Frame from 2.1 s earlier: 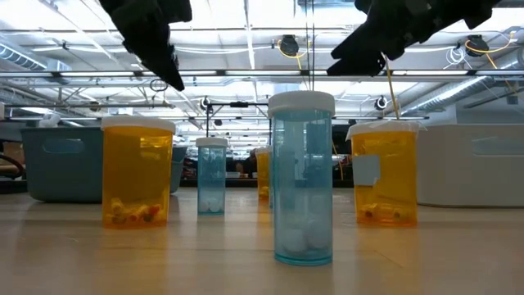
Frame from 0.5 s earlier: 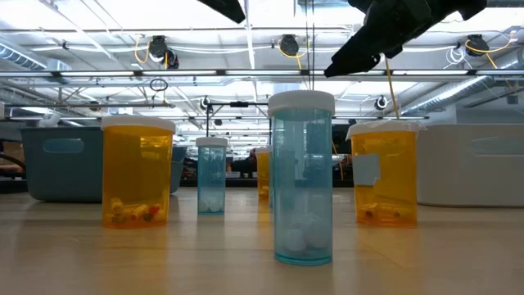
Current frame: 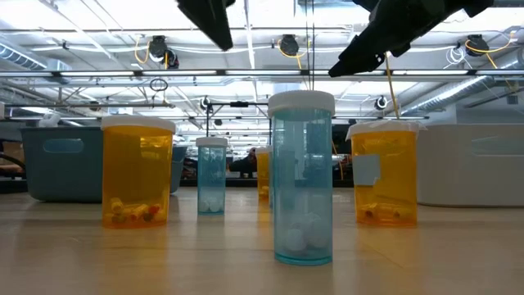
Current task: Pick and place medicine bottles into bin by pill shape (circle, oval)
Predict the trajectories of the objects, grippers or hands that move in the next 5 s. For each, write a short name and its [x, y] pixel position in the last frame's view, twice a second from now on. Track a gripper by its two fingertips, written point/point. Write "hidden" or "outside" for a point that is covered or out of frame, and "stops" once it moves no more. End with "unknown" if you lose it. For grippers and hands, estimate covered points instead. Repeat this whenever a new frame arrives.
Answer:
blue pill bottle: [211, 176] [211, 176] [211, 176] [211, 176] [212, 176] [214, 176] [213, 169] [202, 135] [190, 101] [183, 81] hidden
robot's left gripper: [228, 47]/[209, 24] [225, 106]/[205, 96] [226, 131]/[207, 127] [226, 144]/[207, 143] [221, 157]/[201, 159] [223, 157]/[207, 160] [220, 158]/[210, 160] [213, 115]/[205, 113] [202, 76]/[193, 73] [179, 73]/[173, 71] [140, 106]/[134, 106]
robot's right gripper: [339, 62]/[331, 76] [340, 64]/[331, 77] [343, 67]/[334, 80] [343, 68]/[334, 81] [343, 68]/[334, 81] [343, 68]/[334, 81] [343, 68]/[334, 81] [345, 71]/[336, 83] [345, 71]/[336, 83] [345, 71]/[336, 83] [348, 74]/[339, 86]

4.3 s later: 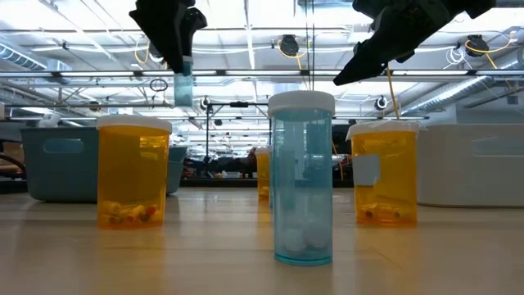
robot's left gripper: [186, 75]/[179, 73] [156, 89]/[150, 89] [118, 135]/[112, 137] [114, 152]/[109, 154] [118, 157]/[114, 159] [116, 157]/[112, 159] [119, 156]/[112, 160] [119, 138]/[111, 141] [161, 85]/[157, 83] [200, 48]/[194, 39] [216, 34]/[207, 20]

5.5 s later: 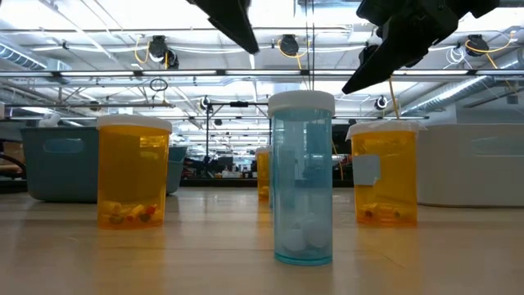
blue pill bottle: [282, 175] [282, 175] [282, 175] [282, 175] [282, 175] [270, 160] [241, 110] [197, 77] [149, 97] hidden hidden
robot's left gripper: [256, 52]/[248, 41] [279, 107]/[272, 105] [287, 138]/[280, 142] [287, 155]/[282, 161] [285, 156]/[282, 160] [277, 149]/[274, 152] [247, 95]/[241, 93] [202, 65]/[195, 62] [153, 89]/[147, 89] [139, 124]/[134, 126] [136, 147]/[132, 149]
robot's right gripper: [356, 82]/[345, 92] [361, 68]/[350, 81] stops

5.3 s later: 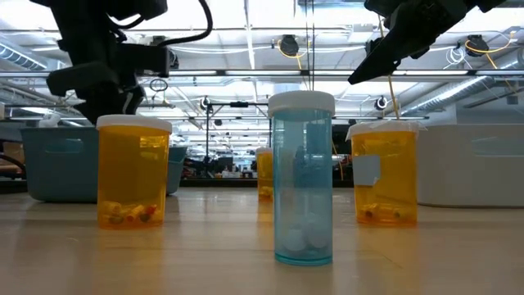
robot's left gripper: [136, 152]/[130, 154] [136, 154]/[128, 159] [152, 124]/[142, 128] [194, 60]/[189, 52] [211, 1]/outside outside outside outside outside [320, 91]/[308, 56] [313, 124]/[299, 103]
robot's right gripper: [362, 69]/[351, 82] [362, 69]/[351, 82] [362, 69]/[351, 82] [362, 69]/[351, 82] [362, 69]/[351, 82] [360, 69]/[349, 83] [396, 40]/[378, 61] [413, 13]/[394, 31] [415, 22]/[399, 37] [417, 25]/[400, 39] [418, 26]/[401, 40]

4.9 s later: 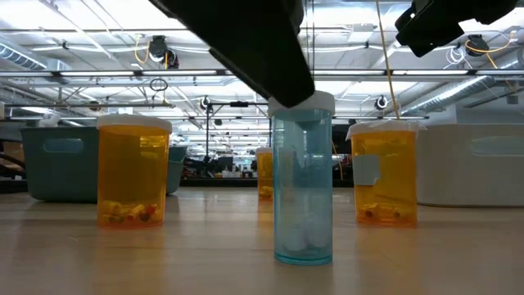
blue pill bottle: [302, 178] [302, 178] [294, 177] [256, 48] [198, 19] [145, 52] [101, 85] [90, 111] hidden hidden hidden
robot's left gripper: [312, 115]/[296, 89] [312, 122]/[299, 104] [305, 120]/[294, 106] [265, 25]/[254, 3] [205, 7]/outside [151, 42]/[146, 38] [109, 71]/[104, 67] [99, 103]/[95, 102] [83, 137]/[81, 138] [87, 151]/[87, 153] [85, 153]/[84, 156]
robot's right gripper: [418, 26]/[401, 40] [418, 26]/[401, 40] [418, 26]/[401, 40] [416, 49]/[401, 60] [379, 71]/[368, 74] [355, 86]/[348, 87] stops

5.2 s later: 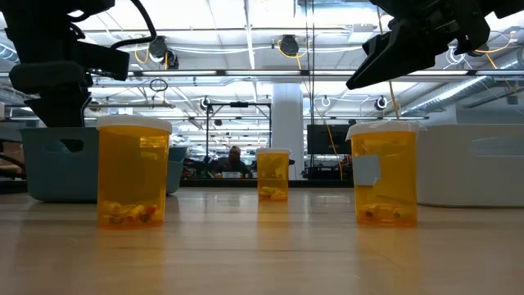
robot's left gripper: [84, 152]/[82, 156] [108, 103]/[104, 98] [159, 54]/[156, 51] [164, 74]/[161, 72] [173, 72]/[170, 69] [180, 69]/[177, 66] stops
robot's right gripper: [355, 85]/[349, 87] [355, 85]/[349, 87] [333, 73]/[332, 79] [303, 72]/[305, 83] [277, 88]/[284, 101] [268, 105]/[274, 116] [270, 106]/[274, 120] [268, 107]/[273, 121] [268, 129]/[272, 139] [268, 143]/[271, 154] [267, 143]/[270, 153]

